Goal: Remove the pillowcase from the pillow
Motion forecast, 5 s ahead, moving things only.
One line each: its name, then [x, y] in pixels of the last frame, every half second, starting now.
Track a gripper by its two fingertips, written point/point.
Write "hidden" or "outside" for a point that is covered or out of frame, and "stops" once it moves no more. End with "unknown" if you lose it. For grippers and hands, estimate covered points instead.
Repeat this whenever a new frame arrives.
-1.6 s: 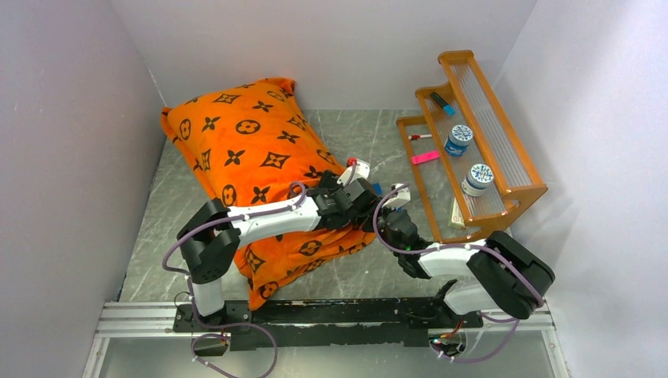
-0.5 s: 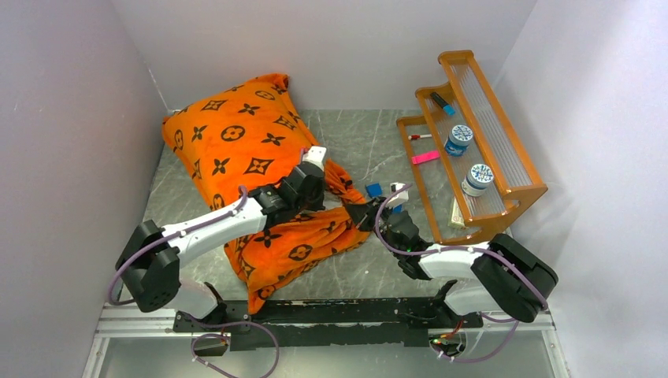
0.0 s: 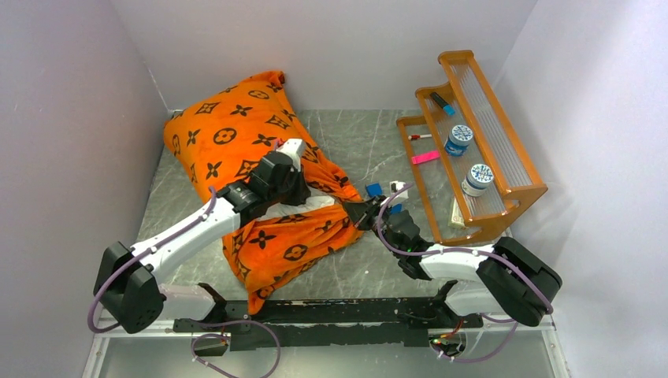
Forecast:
robot's left gripper: [306, 191]/[307, 191] [296, 189]/[297, 189] [289, 181]/[289, 181] [303, 185]/[308, 187] [308, 174]/[328, 198] [331, 195]/[343, 224] [330, 200]/[344, 229] [334, 194]/[350, 222] [338, 193]/[349, 210] [344, 194]/[345, 195] [331, 180]/[331, 180]

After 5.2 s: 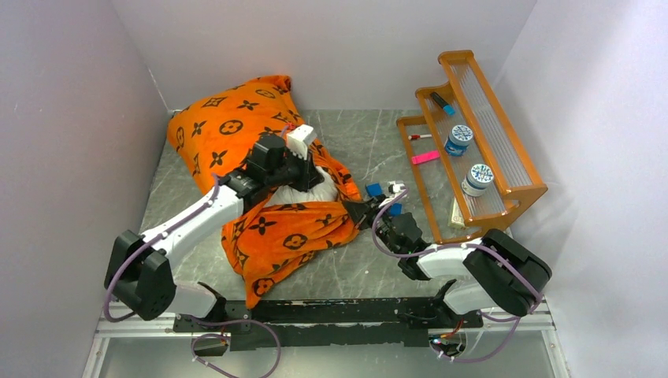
robot's left gripper: [321, 176]/[321, 176] [303, 174]/[304, 174] [308, 181]/[309, 181] [315, 182]/[315, 182] [314, 182]/[315, 183] [315, 183]/[315, 183] [315, 184]/[315, 185] [315, 186]/[315, 186] [311, 173]/[312, 173] [292, 172]/[304, 181] [290, 197]/[311, 215]
robot's right gripper: [346, 204]/[346, 204] [343, 196]/[343, 196] [339, 197]/[340, 196] [334, 215]/[343, 200] [308, 223]/[307, 202] [297, 227]/[294, 205] [292, 224]/[290, 217] [303, 237]/[303, 236] [305, 234]/[305, 233] [302, 239]/[302, 238] [304, 240]/[304, 239]

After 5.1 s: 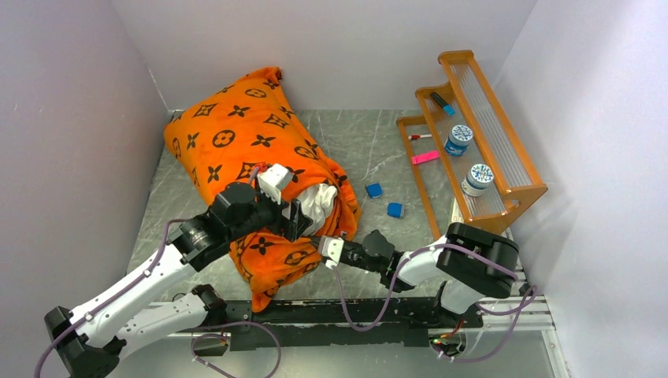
orange patterned pillowcase: [261, 182] [261, 182] [262, 182] [264, 182] [263, 178] [262, 170] stops
white pillow: [253, 159] [253, 159] [254, 159] [257, 158] [259, 156] [259, 149] stops
robot's left gripper: [289, 204]/[312, 220] [287, 223]/[315, 236] [289, 215]/[316, 225] [306, 210]/[307, 211] [311, 198]/[311, 198] [316, 177]/[317, 177] [315, 169]/[315, 170] [319, 182]/[320, 182] stops
robot's right gripper: [304, 240]/[304, 239] [305, 240]/[305, 239] [307, 240]/[307, 239] [311, 238]/[311, 237] [313, 233]/[314, 233] [320, 218]/[320, 218] [324, 195]/[324, 195] [325, 214]/[329, 205] [308, 227]/[312, 206] [289, 221]/[292, 203] [287, 221]/[288, 218]

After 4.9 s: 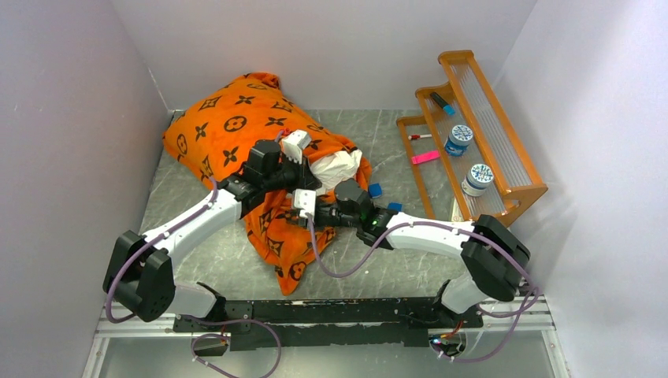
robot's left gripper: [319, 182]/[319, 183] [317, 186]/[318, 186] [318, 187]/[319, 187] [318, 186]/[319, 186] [317, 185]/[318, 186] [318, 188]/[319, 188] [319, 190]/[319, 191] [307, 185]/[322, 194] [289, 202]/[315, 214] [287, 224]/[313, 234] [292, 221]/[313, 228]
robot's right gripper: [287, 221]/[288, 214] [291, 245]/[291, 244] [298, 248]/[298, 247] [291, 223]/[292, 208] [289, 227]/[288, 211] [295, 234]/[295, 234] [305, 246]/[305, 245] stops

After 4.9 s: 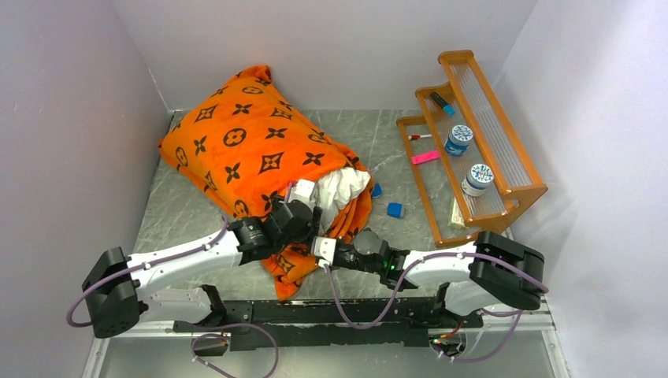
robot's left gripper: [290, 221]/[315, 228] [303, 218]/[303, 218] [313, 206]/[313, 206] [315, 188]/[316, 188] [312, 175]/[312, 175] [309, 164]/[310, 164] [299, 182]/[301, 183] [266, 170]/[287, 186] [242, 191]/[269, 204] [241, 205]/[268, 213] [247, 206]/[274, 216]
robot's right gripper: [305, 249]/[305, 249] [307, 246]/[307, 246] [316, 240]/[316, 239] [317, 234]/[318, 233] [313, 237]/[313, 236] [312, 241]/[313, 240] [313, 244]/[313, 243] [315, 258]/[323, 239] [312, 254]/[335, 234] [313, 248]/[337, 234] [314, 232]/[338, 225]

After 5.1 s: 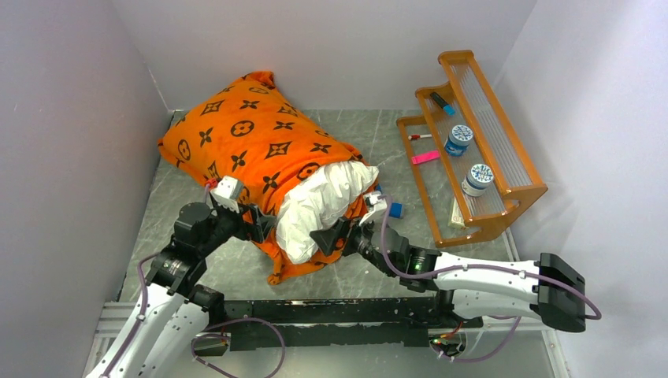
orange patterned pillowcase: [261, 165] [260, 165] [260, 163] [261, 158] [260, 158] [260, 157] [262, 152] [264, 142] [260, 141] [258, 146] [258, 147]
white pillow: [266, 162] [265, 162] [265, 160] [268, 154] [267, 154] [269, 153] [272, 152] [277, 149] [272, 149] stops
robot's left gripper: [250, 207]/[275, 217] [255, 208]/[279, 219] [256, 209]/[279, 220] [265, 214]/[286, 224] [270, 222]/[289, 227] [285, 219]/[285, 219] [275, 207]/[276, 206] [271, 184]/[272, 184] [248, 191]/[270, 188] [252, 194]/[277, 204] [274, 190]/[292, 220]
robot's right gripper: [311, 231]/[335, 225] [295, 234]/[317, 233] [304, 224]/[305, 224] [320, 208]/[321, 208] [319, 207]/[320, 207] [324, 210]/[324, 210] [334, 211]/[335, 211] [340, 204]/[341, 204] [324, 201]/[325, 201] [312, 197]/[313, 196] [311, 199]/[312, 198]

